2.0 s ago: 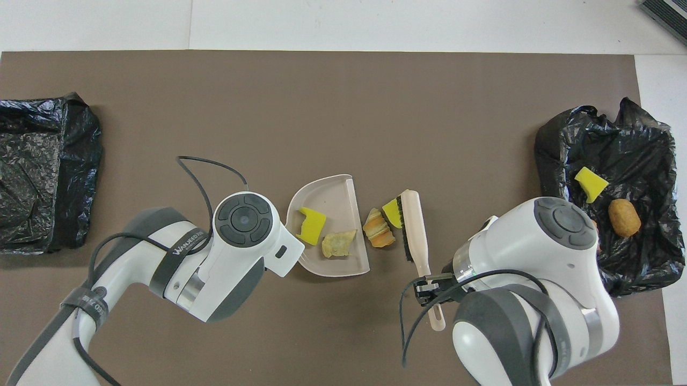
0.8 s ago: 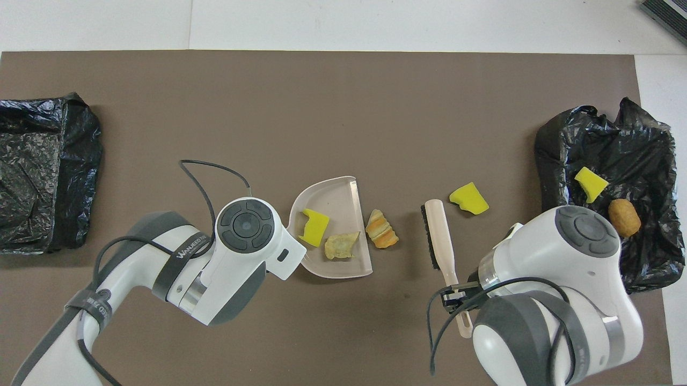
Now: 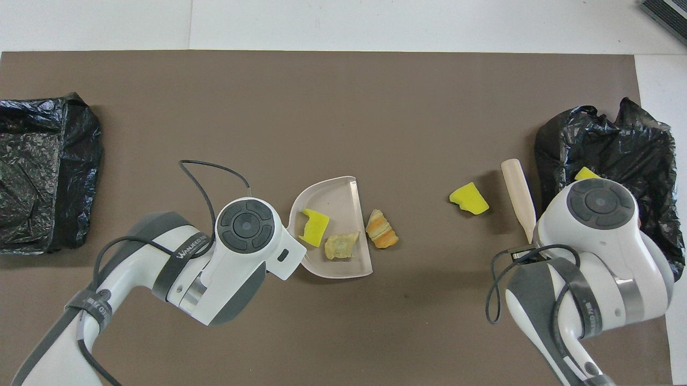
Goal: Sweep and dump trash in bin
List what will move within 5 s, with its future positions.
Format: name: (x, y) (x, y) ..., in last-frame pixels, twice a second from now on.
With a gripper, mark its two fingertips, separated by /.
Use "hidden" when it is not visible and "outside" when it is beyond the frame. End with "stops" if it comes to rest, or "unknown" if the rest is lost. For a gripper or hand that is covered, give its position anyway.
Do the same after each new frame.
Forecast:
beige dustpan: (327, 227) (327, 227) (327, 228) (327, 228) (327, 229) (327, 229) (328, 230) (331, 232) (332, 232) (324, 226) (302, 203)
beige hand brush: (528, 218) (473, 237) (432, 248) (392, 258) (399, 255) (418, 248) (424, 243) (403, 243) (391, 241) (409, 233) (408, 234)
yellow sponge block: (469, 198) (439, 203) (400, 212) (360, 221) (358, 222) (367, 220) (370, 218) (361, 217) (355, 214) (352, 206) (331, 182)
yellow sponge wedge: (315, 226) (315, 226) (312, 226) (310, 225) (309, 225) (308, 225) (309, 226) (312, 227) (313, 227) (307, 222) (285, 199)
striped croissant piece: (381, 229) (381, 229) (364, 231) (345, 233) (342, 234) (343, 234) (344, 234) (346, 235) (346, 234) (341, 227) (319, 204)
pale bread chunk: (341, 246) (341, 246) (332, 246) (321, 247) (318, 247) (318, 247) (319, 248) (321, 250) (322, 250) (315, 244) (294, 223)
robot's left gripper: (261, 246)/(259, 233) (261, 246)/(259, 233) (261, 246)/(259, 233) (262, 248)/(260, 235) (265, 248)/(263, 235) (263, 247)/(261, 234) (259, 246)/(257, 233) (267, 252)/(265, 239) (264, 250)/(263, 237) (257, 245)/(255, 232) (237, 223)/(235, 209)
robot's right gripper: (546, 258)/(533, 260) (495, 273)/(484, 276) (425, 302)/(414, 305) (398, 302)/(387, 305) (430, 294)/(418, 299) (454, 286)/(442, 292) (446, 284)/(435, 288) (417, 286)/(406, 289) (412, 282)/(401, 286) (435, 277)/(423, 281) (433, 279)/(419, 280)

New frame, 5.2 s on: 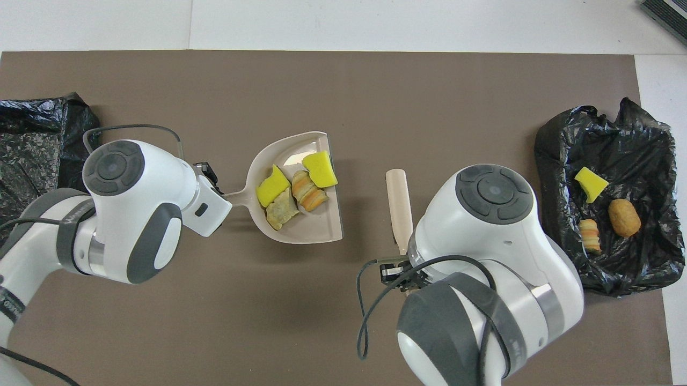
beige dustpan: (291, 190) (208, 163) (112, 159) (26, 174) (4, 170) hidden hidden hidden hidden (61, 153) (177, 142)
beige hand brush: (404, 236) (365, 251) (344, 265) (340, 270) (345, 272) stops
yellow sponge block: (320, 168) (241, 140) (150, 137) (60, 155) (21, 154) (18, 162) (16, 159) (21, 145) (17, 160) hidden hidden
yellow sponge wedge: (273, 186) (190, 160) (98, 152) (17, 160) hidden hidden hidden hidden hidden hidden hidden
striped croissant piece: (307, 191) (227, 167) (134, 163) (43, 179) (7, 179) hidden (7, 143) (36, 129) (42, 121) hidden hidden
pale bread chunk: (281, 210) (199, 188) (105, 183) (19, 193) hidden hidden (4, 195) (4, 193) (4, 193) (4, 193) hidden
robot's left gripper: (220, 208)/(218, 194) (141, 179)/(140, 164) (31, 174)/(32, 158) outside outside outside outside outside outside outside (111, 201)/(98, 189)
robot's right gripper: (418, 284)/(404, 285) (374, 295)/(361, 294) (346, 304)/(334, 304) (347, 311)/(336, 311) (354, 311)/(333, 312) (391, 273)/(349, 269) (529, 220)/(478, 220) (609, 192)/(553, 183) (625, 179)/(566, 171) (662, 184)/(600, 177) (685, 193)/(623, 186)

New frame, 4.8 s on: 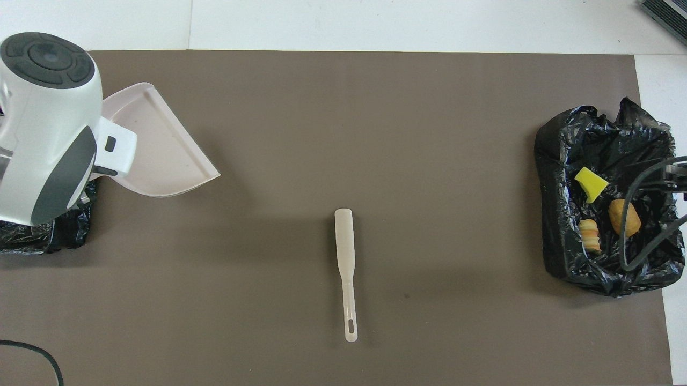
beige dustpan: (148, 146) (230, 135) (290, 111) (319, 100) (337, 116) (341, 121) stops
robot's left gripper: (63, 194)/(51, 180) (202, 214)/(187, 207) (286, 187)/(271, 185) (320, 151)/(307, 152) (346, 177)/(333, 177) (327, 145)/(285, 149) (265, 134)/(222, 139) (183, 133)/(135, 136) (122, 154)/(69, 156) (77, 178)/(21, 171) (65, 181)/(6, 174)
robot's right gripper: (685, 193)/(623, 185) (672, 199)/(612, 192) (675, 202)/(616, 194) (674, 204)/(614, 197) stops

